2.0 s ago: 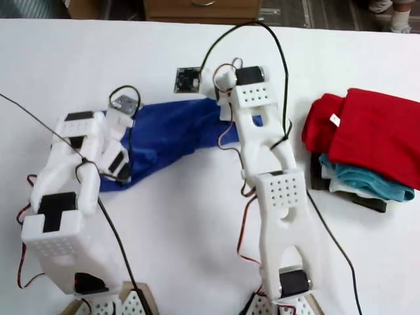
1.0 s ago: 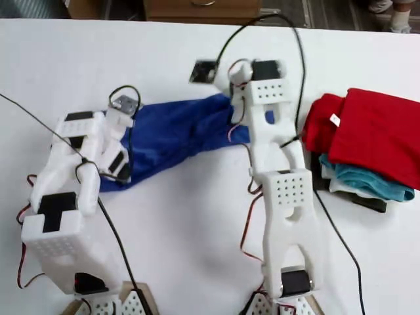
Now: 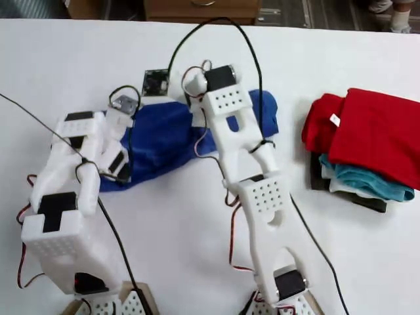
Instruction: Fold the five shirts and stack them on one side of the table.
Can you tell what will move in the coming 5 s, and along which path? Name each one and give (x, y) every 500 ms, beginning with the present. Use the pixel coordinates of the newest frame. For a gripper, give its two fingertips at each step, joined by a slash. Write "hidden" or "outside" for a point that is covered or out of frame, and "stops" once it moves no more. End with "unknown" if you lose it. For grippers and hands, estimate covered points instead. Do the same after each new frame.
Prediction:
blue shirt: (171, 136) (171, 137) (169, 137) (169, 137) (169, 137) (169, 137) (168, 137) (168, 138) (155, 139) (154, 138) (181, 135)
left gripper: (125, 183)/(112, 179) (125, 183)/(112, 179) (123, 176)/(105, 172) (114, 155)/(88, 156) (115, 159)/(88, 159) (106, 156)/(86, 157) (105, 156)/(90, 157) (104, 156)/(94, 157) (83, 153)/(76, 154) (101, 140)/(94, 141) (180, 130)/(174, 127)
right gripper: (197, 129)/(205, 127) (198, 138)/(206, 136) (214, 108)/(229, 108) (238, 111)/(259, 117) (248, 125)/(270, 132) (248, 125)/(271, 133) (250, 128)/(273, 136) (253, 131)/(274, 139) (267, 138)/(288, 148) (313, 151)/(333, 159) (352, 170)/(373, 170)

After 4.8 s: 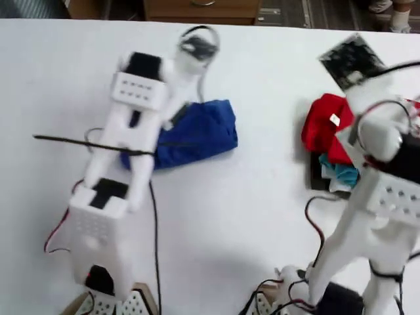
blue shirt: (179, 135) (184, 134) (188, 132) (190, 129) (190, 129) (190, 129) (190, 129) (190, 130) (190, 130) (190, 130) (191, 134)
left gripper: (173, 129)/(167, 126) (191, 132)/(185, 130) (209, 136)/(203, 133) (218, 125)/(204, 121) (176, 113)/(154, 111) (145, 124)/(126, 122) (144, 126)/(130, 125) (144, 126)/(130, 125) (144, 126)/(130, 125) (144, 126)/(130, 125) (141, 125)/(128, 124)
right gripper: (354, 159)/(375, 160) (349, 185)/(370, 184) (345, 210)/(364, 208) (340, 217)/(360, 216) (313, 187)/(332, 186) (251, 132)/(272, 133) (213, 104)/(236, 111) (206, 114)/(227, 121) (218, 104)/(238, 113) (210, 103)/(230, 113) (196, 118)/(217, 127)

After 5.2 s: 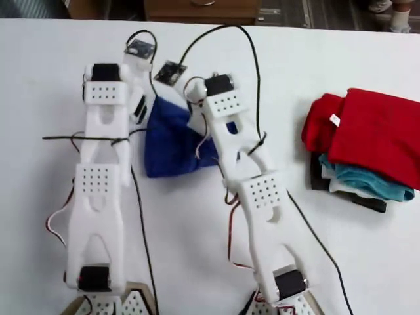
left gripper: (140, 125)/(127, 124) (138, 123)/(125, 123) (120, 123)/(107, 123) (101, 124)/(88, 126) (91, 126)/(77, 128) (85, 127)/(72, 130) (88, 128)/(74, 130) (105, 133)/(89, 133) (122, 138)/(103, 137) (139, 145)/(118, 142) (157, 159)/(135, 153)
right gripper: (194, 125)/(216, 133) (204, 112)/(226, 120) (207, 124)/(227, 131) (195, 124)/(216, 132) (185, 135)/(203, 139) (203, 133)/(220, 136) (208, 114)/(229, 121) (216, 107)/(236, 116) (224, 101)/(243, 111) (229, 99)/(249, 110) (226, 112)/(247, 118)

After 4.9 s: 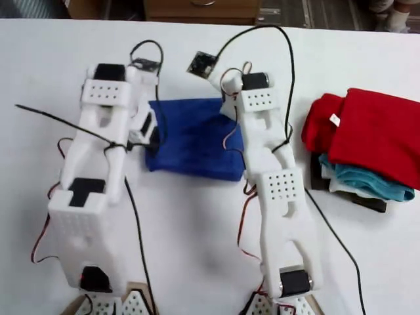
blue shirt: (197, 138) (197, 138) (196, 139) (197, 141) (201, 142) (206, 141) (209, 147) (210, 150) stops
left gripper: (154, 157)/(133, 151) (169, 170)/(144, 161) (165, 167)/(142, 160) (161, 167)/(144, 162) (159, 158)/(149, 154) (159, 145)/(151, 141) (163, 142)/(155, 138) (171, 143)/(154, 137) (167, 130)/(145, 127) (159, 137)/(136, 133) (159, 142)/(136, 137)
right gripper: (226, 112)/(247, 117) (226, 112)/(247, 118) (224, 115)/(244, 119) (223, 120)/(238, 121) (229, 123)/(240, 124) (241, 123)/(251, 125) (242, 148)/(252, 149) (252, 160)/(266, 167) (236, 128)/(256, 136) (224, 119)/(244, 128) (218, 123)/(236, 131)

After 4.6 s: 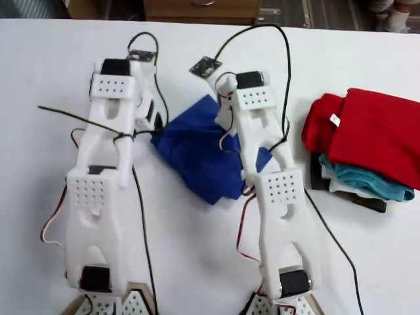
blue shirt: (209, 150) (209, 152) (208, 153) (208, 155) (209, 156) (209, 156) (208, 156) (219, 132) (260, 108) (325, 98) (354, 102)
left gripper: (157, 139)/(135, 135) (159, 143)/(136, 138) (161, 147)/(138, 141) (159, 148)/(137, 142) (156, 146)/(133, 141) (154, 146)/(131, 141) (154, 147)/(131, 141) (154, 147)/(131, 141) (151, 146)/(128, 141) (146, 146)/(124, 142) (146, 146)/(124, 142)
right gripper: (222, 119)/(242, 128) (217, 125)/(235, 131) (211, 130)/(227, 135) (211, 134)/(223, 137) (213, 136)/(222, 138) (213, 138)/(220, 141) (212, 134)/(220, 136) (223, 118)/(231, 121) (267, 107)/(275, 111) (337, 106)/(345, 110) (370, 108)/(378, 112)

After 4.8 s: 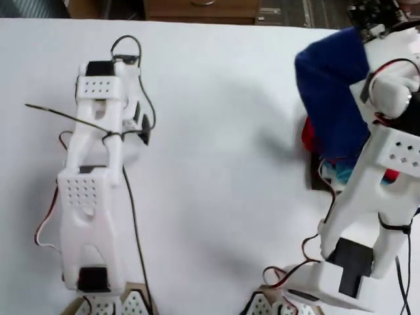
blue shirt: (351, 98) (360, 108) (368, 118) (377, 128) (373, 131) stops
left gripper: (146, 146)/(124, 142) (147, 145)/(124, 141) (147, 145)/(124, 141) (147, 144)/(124, 140) (127, 119)/(103, 119) (121, 154)/(100, 153) (115, 188)/(97, 188) (112, 222)/(98, 221) (113, 242)/(102, 240) (116, 240)/(102, 240) (128, 236)/(107, 240)
right gripper: (364, 105)/(371, 110) (381, 112)/(387, 117) (398, 119)/(403, 124) (415, 126)/(419, 131) (369, 127)/(388, 132) (335, 163)/(352, 165) (300, 200)/(317, 198) (282, 219)/(300, 220) (285, 218)/(302, 226) (280, 225)/(295, 230) (280, 225)/(295, 230)

